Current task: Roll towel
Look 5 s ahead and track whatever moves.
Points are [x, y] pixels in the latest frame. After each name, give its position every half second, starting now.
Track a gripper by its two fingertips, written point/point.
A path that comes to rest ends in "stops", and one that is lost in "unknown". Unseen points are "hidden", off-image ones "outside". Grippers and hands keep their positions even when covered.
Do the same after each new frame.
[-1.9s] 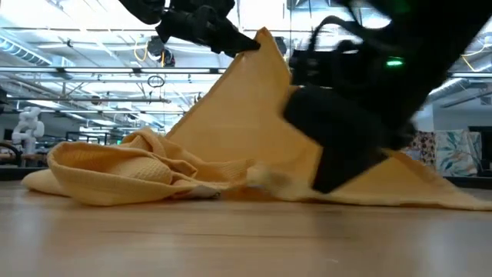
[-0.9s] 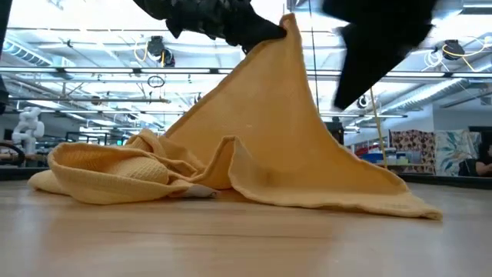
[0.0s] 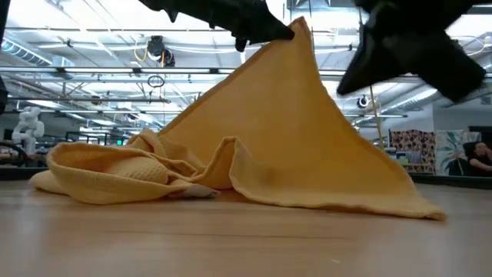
yellow towel: [251, 143] [256, 156] [264, 155] [271, 162] [282, 162] [292, 163] [296, 163] [297, 163] [299, 165] [298, 167] [295, 170]
robot's left gripper: [291, 36]/[292, 36] [300, 65]/[301, 64] [306, 59]/[306, 59] [315, 71]/[315, 70] [338, 92]/[338, 92] [353, 85]/[353, 84] [356, 82]/[356, 82] [359, 79]/[359, 79] [359, 83]/[359, 83] [359, 83]/[359, 83] [343, 96]/[349, 83]
robot's right gripper: [340, 89]/[340, 89] [348, 88]/[348, 88] [330, 136]/[330, 136] [353, 144]/[353, 144] [377, 147]/[377, 147] [397, 150]/[397, 150] [407, 91]/[396, 94] [368, 61]/[358, 51] [365, 71]/[360, 64] [357, 76]/[354, 71] [376, 83]/[376, 83]

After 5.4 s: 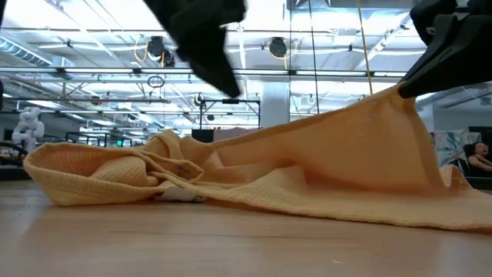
yellow towel: [292, 172] [293, 173] [295, 174] [295, 174] [295, 174] [291, 173] [280, 171] [270, 169] stops
robot's left gripper: [230, 98]/[233, 96] [177, 137]/[175, 140] [182, 158]/[179, 158] [173, 133]/[172, 131] [170, 166]/[166, 166] [176, 110]/[176, 110] [212, 18]/[212, 18] [176, 88]/[177, 86] [113, 117]/[127, 102] [113, 159]/[135, 146] [128, 131]/[129, 130]
robot's right gripper: [398, 91]/[398, 91] [406, 94]/[406, 94] [408, 96]/[408, 96] [410, 98]/[410, 98] [410, 98]/[410, 98] [406, 80]/[406, 80] [385, 78]/[385, 78] [402, 93]/[402, 93] [404, 95]/[404, 95] [407, 98]/[407, 98] [407, 99]/[407, 99]

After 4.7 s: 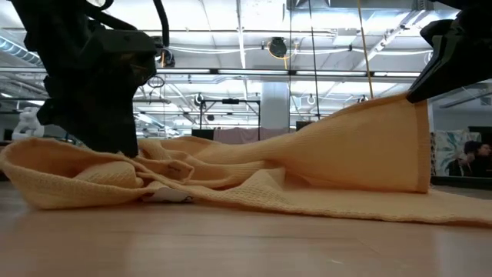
yellow towel: [270, 170] [267, 166] [267, 148] [266, 134] [267, 140] [277, 144] [320, 140] [321, 124] [251, 108] [246, 129] [253, 152]
robot's left gripper: [118, 162]/[131, 155] [115, 77]/[115, 76] outside outside outside outside outside [187, 8]/[187, 8] outside outside [138, 62]/[138, 62]
robot's right gripper: [407, 98]/[407, 98] [414, 98]/[414, 98] [460, 80]/[460, 80] outside [481, 79]/[481, 79] [460, 43]/[460, 43] [398, 11]/[398, 11] [392, 0]/[392, 0] outside outside [372, 53]/[372, 53]

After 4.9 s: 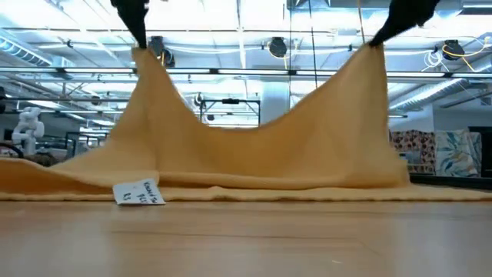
yellow towel: [255, 153] [246, 149] [230, 154] [240, 168] [244, 169] [260, 173] [260, 173] [254, 173] [228, 172] [226, 180] [238, 187]
robot's left gripper: [143, 51]/[143, 51] [134, 52]/[134, 52] [132, 47]/[132, 47] [120, 79]/[120, 79] [108, 88]/[107, 88] [152, 82]/[146, 71] [160, 160]/[156, 166] [156, 188]/[156, 190] [160, 101]/[160, 100] [111, 154]/[105, 148] [112, 114]/[106, 101]
robot's right gripper: [372, 44]/[372, 44] [361, 51]/[361, 51] [365, 74]/[365, 74] [367, 94]/[367, 94] [369, 97]/[369, 97] [367, 98]/[367, 98] [367, 99]/[367, 99] [368, 99]/[368, 99] [383, 105]/[383, 105] [387, 103]/[387, 103] [389, 103]/[389, 103]

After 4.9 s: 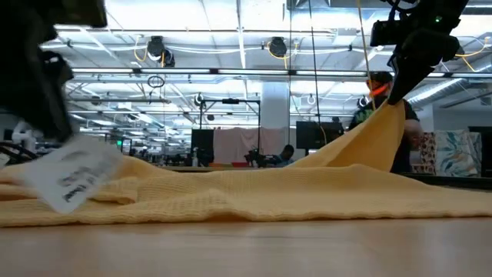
yellow towel: [238, 187] [238, 188] [240, 189] [240, 190] [240, 190] [241, 190] [241, 190] [240, 189] [241, 184] [262, 182] [274, 186]
robot's left gripper: [76, 136]/[62, 129] [122, 183]/[110, 189] [131, 174]/[130, 174] [32, 70]/[32, 69] outside outside outside outside [52, 92]/[52, 92] [143, 93]/[143, 94] [149, 116]/[149, 122]
robot's right gripper: [389, 103]/[389, 103] [389, 104]/[389, 104] [389, 103]/[389, 103] [391, 104]/[391, 104] [400, 107]/[400, 107] [403, 108]/[403, 108] [404, 109]/[404, 109] [406, 109]/[406, 109] [429, 104]/[429, 104] [407, 82]/[407, 82] [401, 92]/[401, 92]

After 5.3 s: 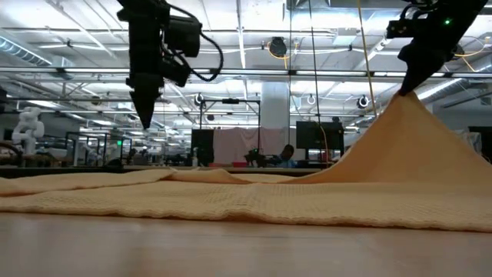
robot's left gripper: [142, 125]/[143, 127] [67, 132]/[59, 122] outside outside outside [29, 106]/[17, 87] outside outside [113, 107]/[114, 108] [188, 140]/[196, 142] [191, 154]/[206, 160]
robot's right gripper: [402, 93]/[402, 93] [402, 94]/[402, 94] [403, 94]/[403, 94] [409, 97]/[409, 97] [422, 101]/[422, 101] [422, 101]/[422, 101] [422, 101]/[422, 101] [425, 102]/[425, 102] [407, 94]/[407, 94] [402, 91]/[402, 91] [402, 92]/[402, 92]

